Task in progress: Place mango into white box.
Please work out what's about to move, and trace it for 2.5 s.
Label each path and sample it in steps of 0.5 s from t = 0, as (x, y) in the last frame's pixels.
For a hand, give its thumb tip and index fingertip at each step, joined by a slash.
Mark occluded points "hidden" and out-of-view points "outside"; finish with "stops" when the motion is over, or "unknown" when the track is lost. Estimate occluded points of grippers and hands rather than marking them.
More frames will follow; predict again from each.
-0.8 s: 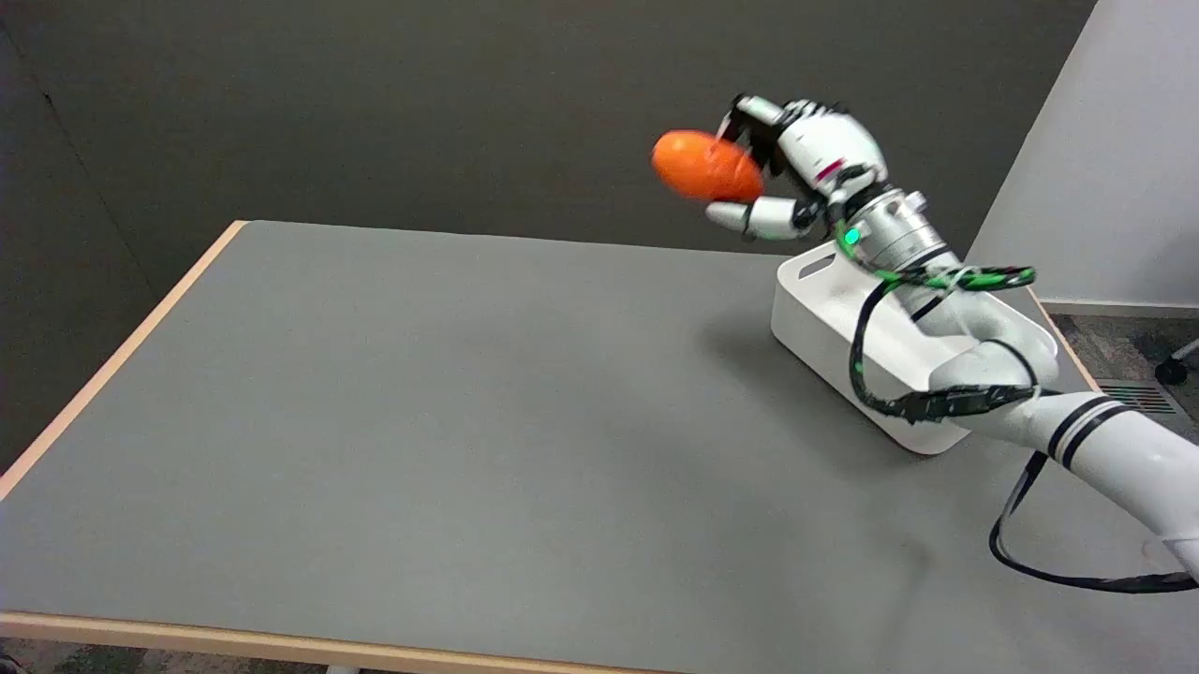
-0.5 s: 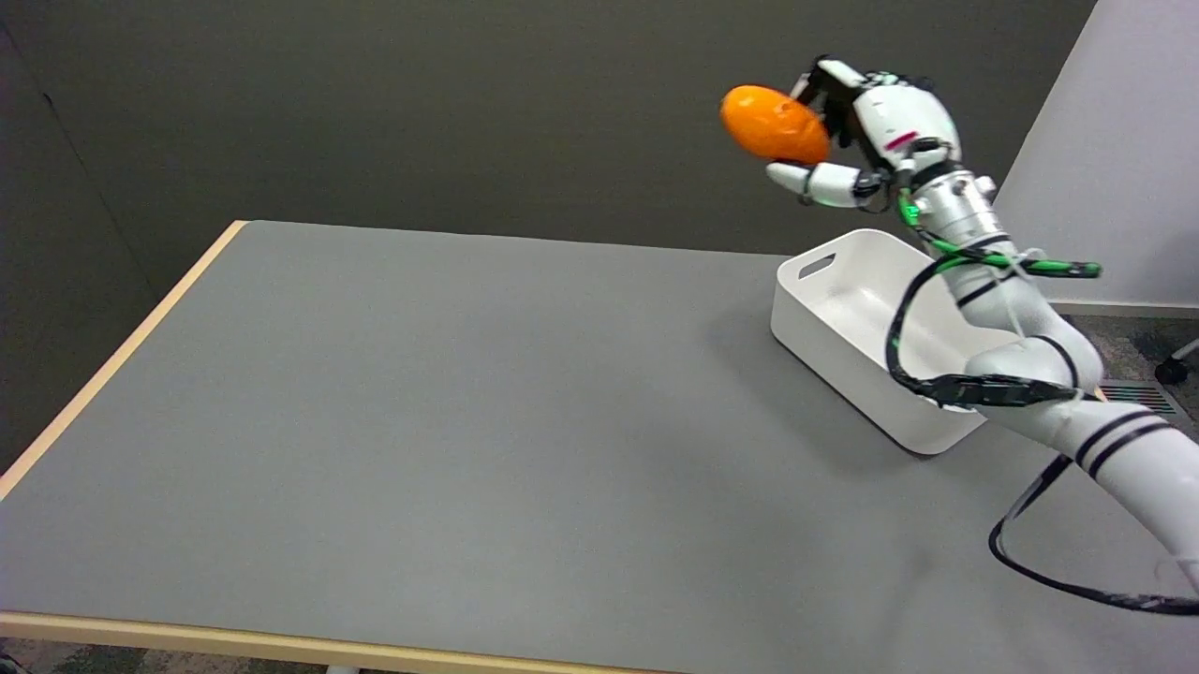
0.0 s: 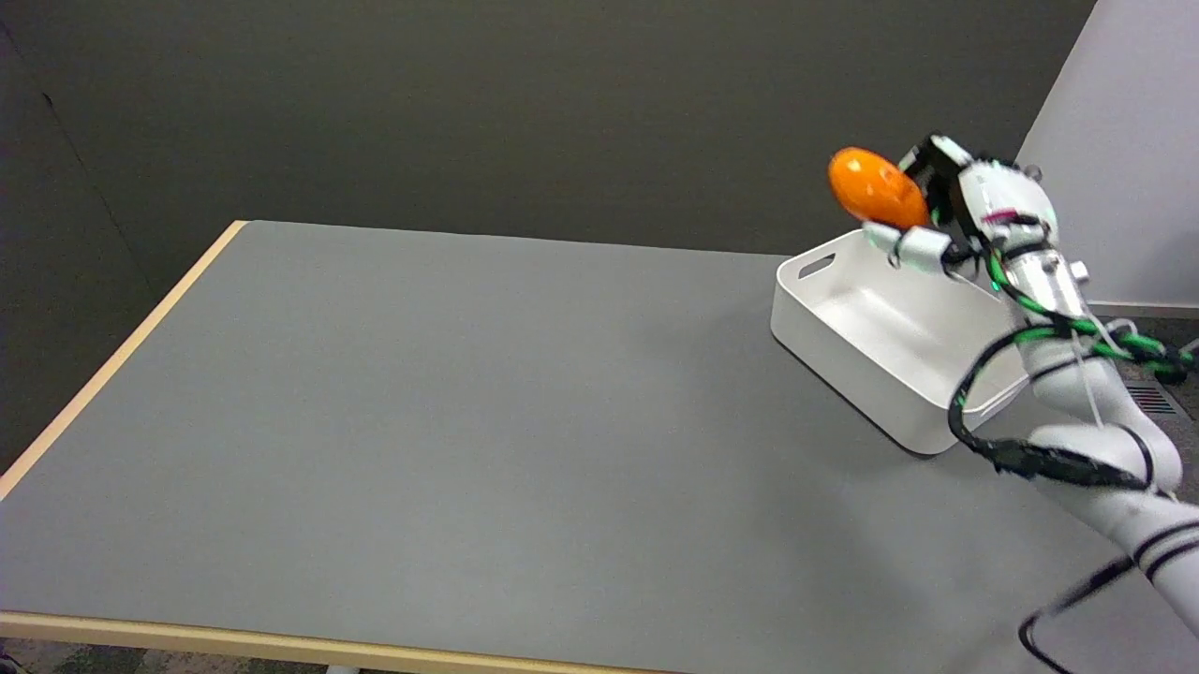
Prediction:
orange mango: (879, 191) (911, 285) (888, 295) (869, 303) stops
white five-fingered robot hand: (866, 228)/(901, 168) (897, 320)/(935, 268) (888, 326)/(929, 257) (871, 321)/(910, 243) (825, 271)/(845, 215) (779, 220)/(779, 187)

